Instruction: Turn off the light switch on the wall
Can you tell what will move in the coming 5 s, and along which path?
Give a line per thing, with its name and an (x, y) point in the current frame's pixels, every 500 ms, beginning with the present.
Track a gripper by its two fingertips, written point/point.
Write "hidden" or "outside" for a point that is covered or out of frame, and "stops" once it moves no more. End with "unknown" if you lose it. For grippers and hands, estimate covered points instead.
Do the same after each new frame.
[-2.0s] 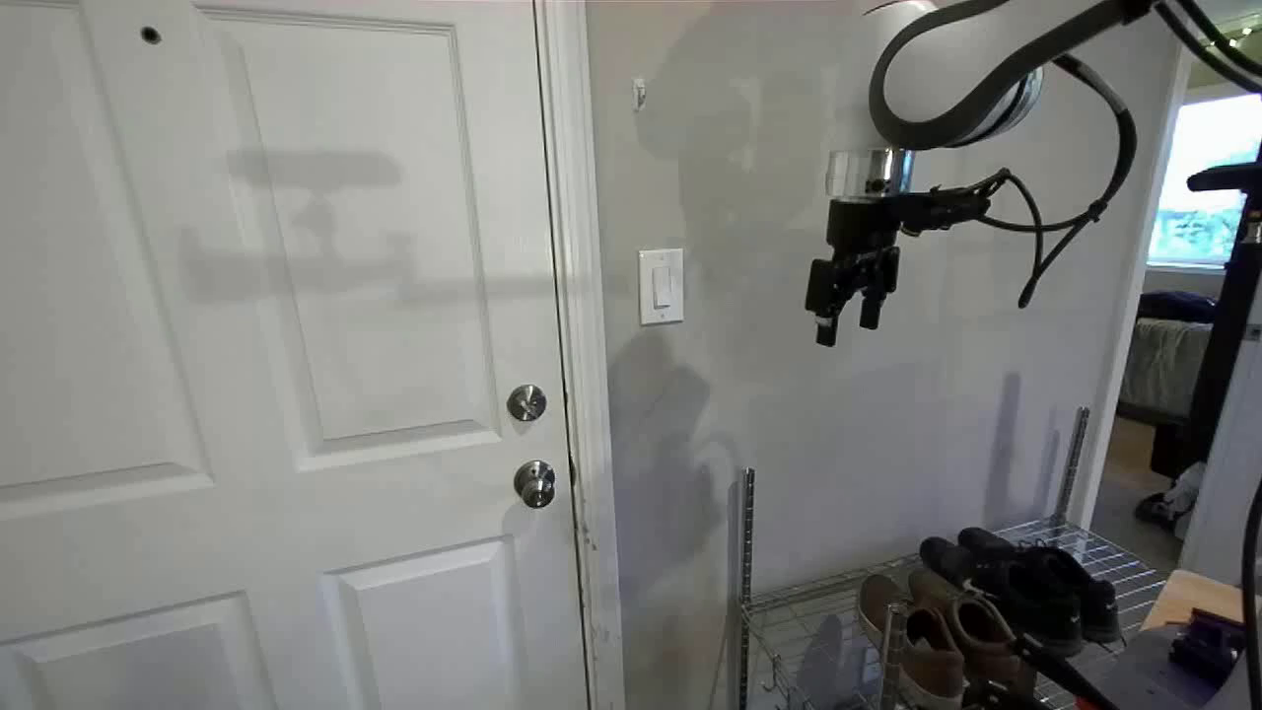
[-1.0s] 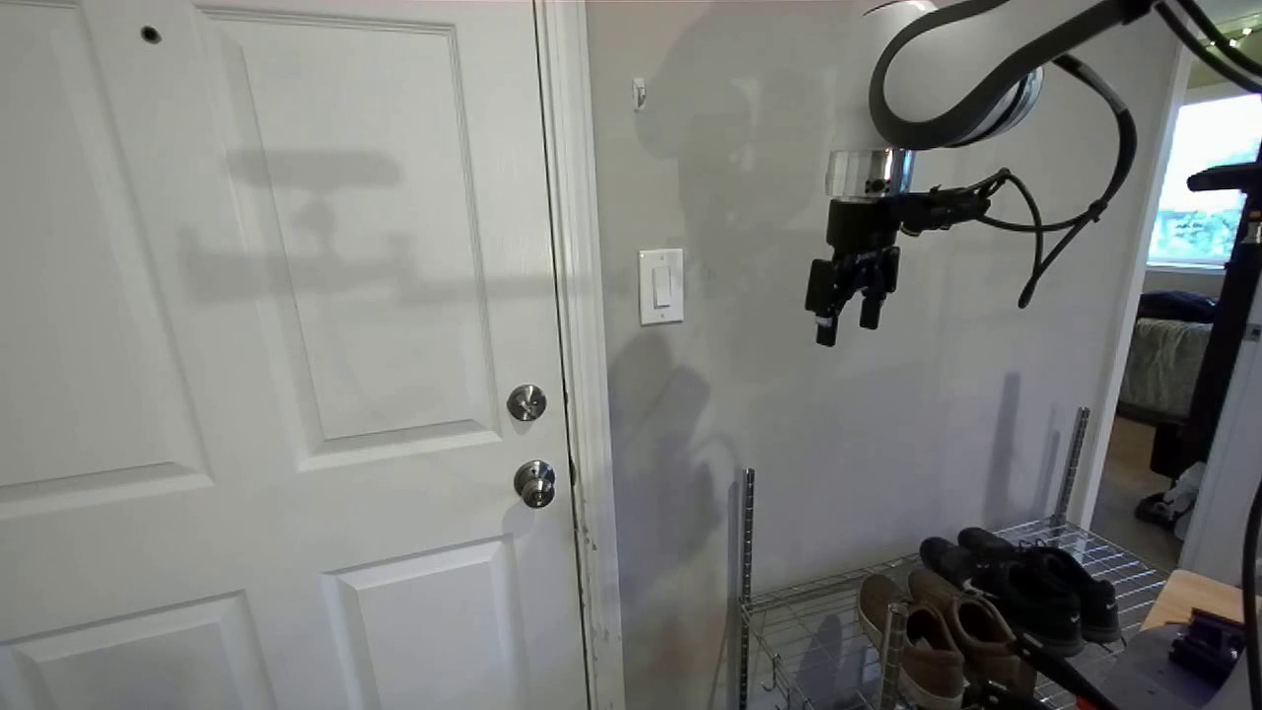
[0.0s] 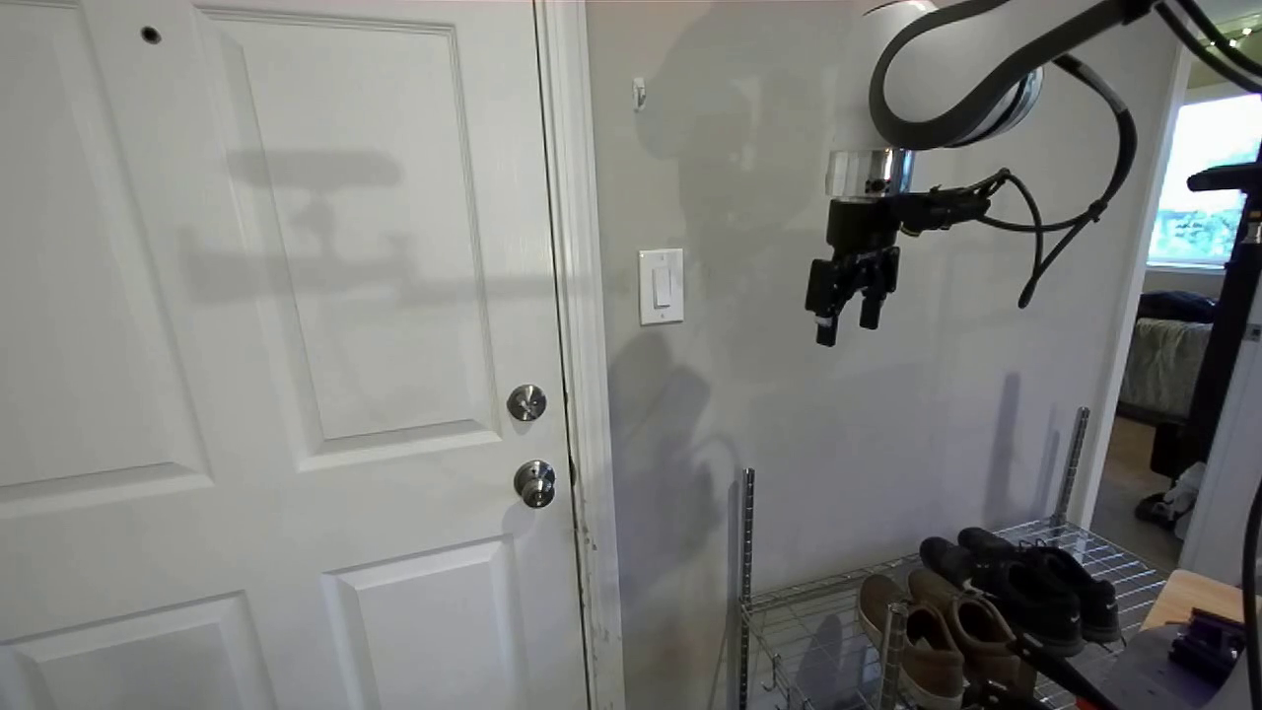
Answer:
gripper: (868, 328)/(828, 343) (868, 328)/(828, 343) (868, 328)/(828, 343) (870, 327)/(831, 345) (843, 350)/(809, 374) (801, 330)/(760, 352) (804, 320)/(759, 340) (793, 334)/(749, 355) (718, 348)/(668, 352) (697, 297)/(645, 290) (693, 307)/(641, 300)

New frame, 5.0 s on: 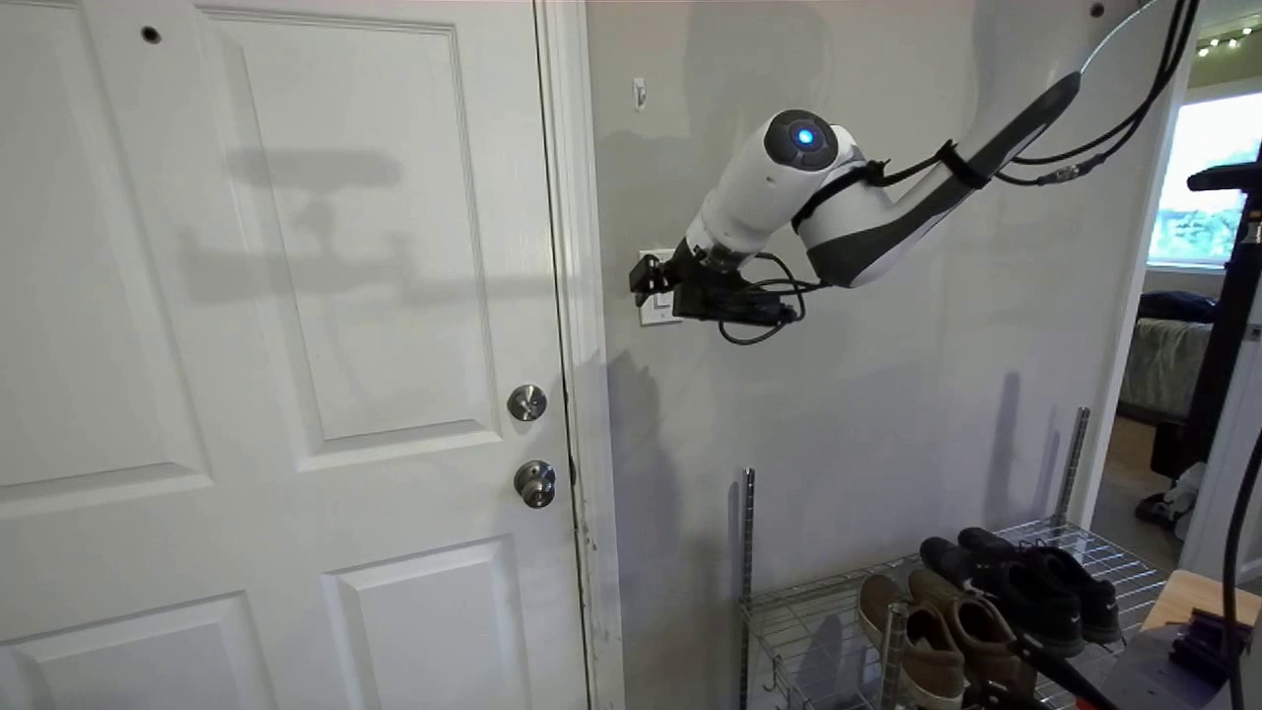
gripper: (693, 307)/(641, 300) (690, 323)/(640, 311) (703, 311)/(655, 295) (714, 305)/(667, 290) (721, 310)/(673, 295) (718, 322)/(670, 308) (707, 307)/(660, 292) (721, 321)/(675, 305) (713, 326)/(667, 309) stops

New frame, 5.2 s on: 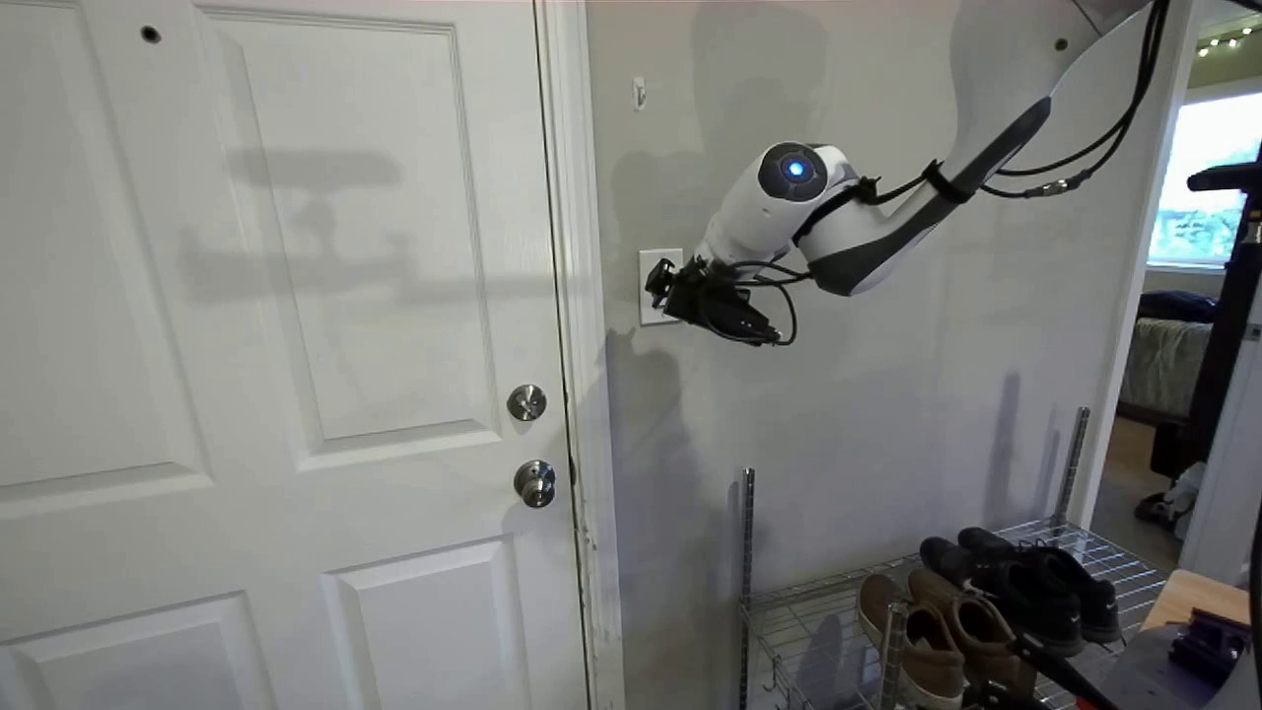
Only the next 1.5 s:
gripper: (707, 320)/(658, 302) (709, 323)/(663, 305) (711, 328)/(665, 310) (718, 366)/(666, 349)

